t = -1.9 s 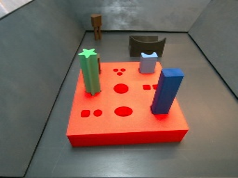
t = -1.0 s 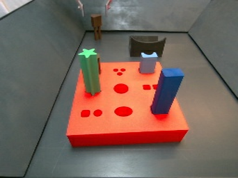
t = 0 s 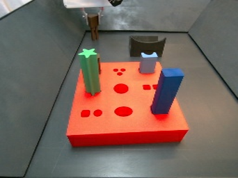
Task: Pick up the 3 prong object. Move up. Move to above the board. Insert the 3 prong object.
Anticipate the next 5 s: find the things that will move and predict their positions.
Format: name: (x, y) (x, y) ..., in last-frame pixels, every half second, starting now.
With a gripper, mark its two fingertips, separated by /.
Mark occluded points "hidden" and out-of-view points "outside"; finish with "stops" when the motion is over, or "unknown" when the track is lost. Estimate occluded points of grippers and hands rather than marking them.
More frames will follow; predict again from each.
brown three-prong peg: (94, 26) (94, 27) (95, 24) (96, 16) (98, 8) (103, 2) hidden hidden hidden (112, 0) (112, 1)
gripper: (100, 24)/(89, 24) (100, 24)/(91, 25) (99, 25)/(90, 25) (99, 17)/(90, 18) (102, 7)/(93, 7) outside outside outside outside outside outside

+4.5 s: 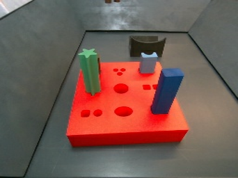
brown three-prong peg: (112, 0) (112, 1) (112, 1) (112, 4) (114, 13) (112, 18) (109, 24) (107, 35) (105, 45) (109, 50) (113, 52)
gripper: outside outside outside outside (128, 11)/(109, 11) (122, 12)/(103, 10) (120, 23)/(103, 20) (118, 36)/(104, 31) (115, 47)/(106, 40) (116, 52)/(111, 44) (117, 55)/(117, 47)

